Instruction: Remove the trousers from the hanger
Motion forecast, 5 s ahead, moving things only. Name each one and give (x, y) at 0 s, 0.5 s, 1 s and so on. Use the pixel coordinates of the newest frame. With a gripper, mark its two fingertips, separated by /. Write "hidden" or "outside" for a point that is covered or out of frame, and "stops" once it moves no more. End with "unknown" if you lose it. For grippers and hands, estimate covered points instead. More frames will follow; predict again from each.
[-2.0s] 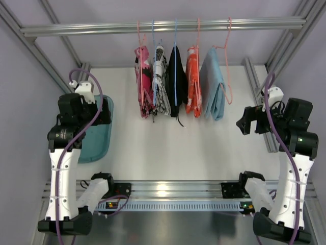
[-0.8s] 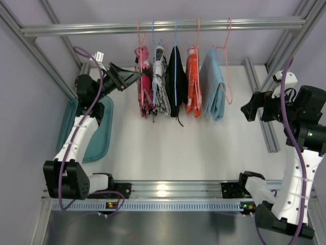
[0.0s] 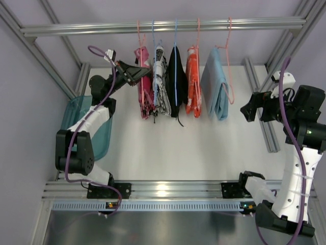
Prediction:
pink camouflage trousers: (145, 83) (144, 79) (139, 80) (139, 98) (140, 104) (136, 94) (135, 99) (135, 109) (143, 111) (146, 110) (145, 108)
pink wire hanger: (142, 64) (141, 59) (133, 65) (130, 87) (130, 91) (126, 82) (124, 83) (125, 87) (131, 84) (135, 79) (135, 77)
robot's left gripper: (150, 68)/(150, 68) (149, 62)/(149, 62) (143, 70)/(143, 70) (140, 94)/(140, 94) (139, 96)/(139, 96) (135, 90)/(135, 90) (135, 92)/(135, 93) (110, 92)/(120, 97) (103, 116)/(119, 121) (122, 119)/(136, 131) (125, 113)/(138, 124)
robot's right gripper: (242, 108)/(262, 106) (241, 107)/(261, 104) (236, 100)/(253, 95) (216, 72)/(226, 65) (154, 76)/(160, 68) (118, 82)/(123, 78) (108, 85)/(108, 85) (109, 90)/(109, 90) (118, 82)/(118, 82) (120, 78)/(120, 78) (120, 77)/(120, 77)

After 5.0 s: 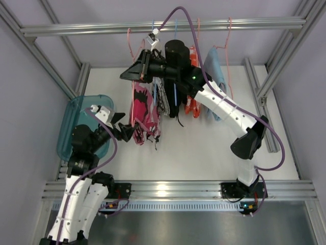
pink camouflage trousers: (145, 108) (144, 105) (139, 103) (130, 97) (116, 84) (81, 57) (50, 97) (49, 122) (58, 133) (80, 127) (94, 121)
pink wire hanger: (135, 77) (135, 77) (134, 78) (134, 84) (134, 83) (134, 89) (134, 92) (136, 93) (138, 94) (142, 97) (147, 103)
robot's left gripper: (125, 113)/(138, 123) (126, 109)/(138, 118) (128, 110)/(129, 110) (117, 93)/(118, 94) (105, 74)/(107, 74) (66, 44)/(69, 44) (16, 77)/(19, 77) (41, 116)/(43, 115) (58, 122)/(61, 121) (90, 115)/(92, 115) (93, 113)/(106, 114)
robot's right gripper: (120, 76)/(120, 76) (120, 76)/(120, 76) (119, 77)/(119, 77) (122, 83)/(122, 83) (123, 87)/(123, 87) (125, 93)/(125, 93) (125, 96)/(125, 96) (127, 102)/(127, 102) (129, 103)/(129, 103) (136, 109)/(136, 109) (145, 112)/(145, 112)

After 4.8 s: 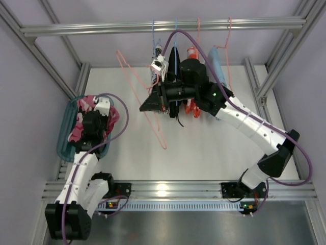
pink wire hanger: (145, 97) (152, 111) (150, 124) (144, 132) (139, 137) (139, 136) (140, 133) (140, 128) (140, 116) (159, 93) (226, 83)
robot's left gripper: (97, 116)/(100, 117) (86, 102)/(106, 105) (114, 110)/(127, 128) (118, 112)/(126, 127) (124, 120)/(124, 121) (123, 125)/(123, 125) (124, 124)/(124, 124) (123, 121)/(123, 121) (119, 117)/(123, 124) (89, 89)/(113, 104) (82, 80)/(107, 88)
robot's right gripper: (139, 110)/(139, 110) (156, 121)/(156, 121) (151, 140)/(151, 140) (144, 145)/(144, 145) (136, 149)/(136, 149) (132, 132)/(135, 126) (151, 132)/(155, 118) (165, 143)/(168, 133) (167, 134)/(167, 134) (179, 117)/(179, 117) (244, 113)/(244, 113)

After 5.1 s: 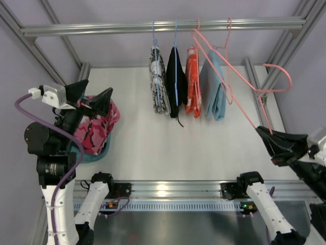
pink wire hanger: (242, 82) (264, 85) (272, 81) (273, 60) (276, 51) (277, 59) stops
robot's left gripper: (87, 79)/(111, 88) (96, 83)/(118, 94) (99, 87)/(120, 98) (100, 92)/(121, 103) (103, 96)/(123, 107) (107, 102)/(125, 111) (108, 106)/(126, 114) (123, 95)/(135, 100) (143, 78)/(148, 78) (157, 74)/(160, 74) (165, 72)/(166, 72)
robot's right gripper: (257, 124)/(257, 124) (268, 144)/(268, 144) (271, 120)/(271, 120) (274, 82)/(274, 82) (278, 75)/(278, 75) (277, 83)/(277, 83) (263, 90)/(284, 91) (255, 104)/(278, 103) (251, 104)/(272, 104) (249, 102)/(269, 103) (249, 101)/(268, 101)

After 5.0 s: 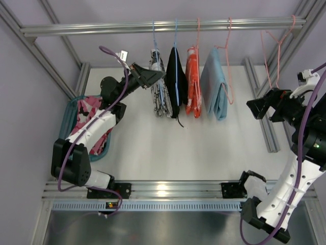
black-and-white newsprint trousers: (160, 85) (161, 81) (156, 73) (151, 90) (150, 94) (148, 93) (148, 91) (139, 79) (133, 100) (144, 99) (146, 90)
blue wire hanger: (158, 63) (160, 62) (152, 58) (147, 80) (145, 88) (142, 86) (141, 84) (136, 82) (136, 91) (140, 90) (141, 79)
robot's left gripper: (165, 72)/(166, 72) (166, 69)/(166, 69) (160, 68)/(160, 68) (155, 95)/(155, 96) (152, 100)/(153, 100) (148, 94)/(149, 94) (148, 94)/(149, 95) (148, 98)/(148, 98) (131, 97)/(137, 104) (122, 116)/(133, 127) (128, 111)/(140, 121)
robot's right gripper: (249, 101)/(268, 101) (248, 98)/(267, 98) (246, 94)/(263, 93) (249, 73)/(263, 74) (210, 51)/(225, 43) (150, 82)/(163, 69) (130, 87)/(141, 79) (128, 88)/(128, 88) (126, 95)/(126, 95) (128, 90)/(128, 90) (130, 78)/(130, 78)

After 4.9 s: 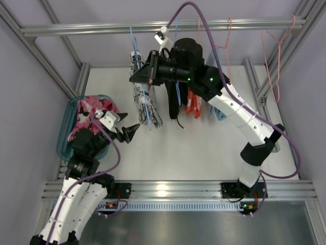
black-and-white newsprint trousers: (145, 90) (152, 90) (152, 90) (150, 88) (153, 89) (153, 89) (150, 88) (148, 87) (151, 90) (152, 92) (128, 62)
blue wire hanger: (141, 80) (144, 76) (144, 75) (144, 74) (145, 73) (145, 73) (144, 73) (145, 73) (159, 69) (164, 77) (164, 86)
robot's left gripper: (128, 113)/(139, 124) (132, 102)/(144, 113) (139, 100)/(152, 110) (135, 96)/(148, 102) (134, 99)/(147, 108) (137, 99)/(150, 107) (138, 92)/(153, 99) (141, 90)/(143, 91) (141, 90)/(143, 91) (141, 84)/(143, 85) (111, 48)/(114, 49)
robot's right gripper: (130, 79)/(130, 79) (133, 74)/(133, 74) (133, 74)/(133, 74) (133, 74)/(133, 74) (135, 72)/(135, 72) (135, 73)/(135, 73) (134, 73)/(134, 73) (134, 73)/(134, 73) (152, 69)/(152, 69) (159, 76)/(159, 76) (158, 89)/(158, 89)

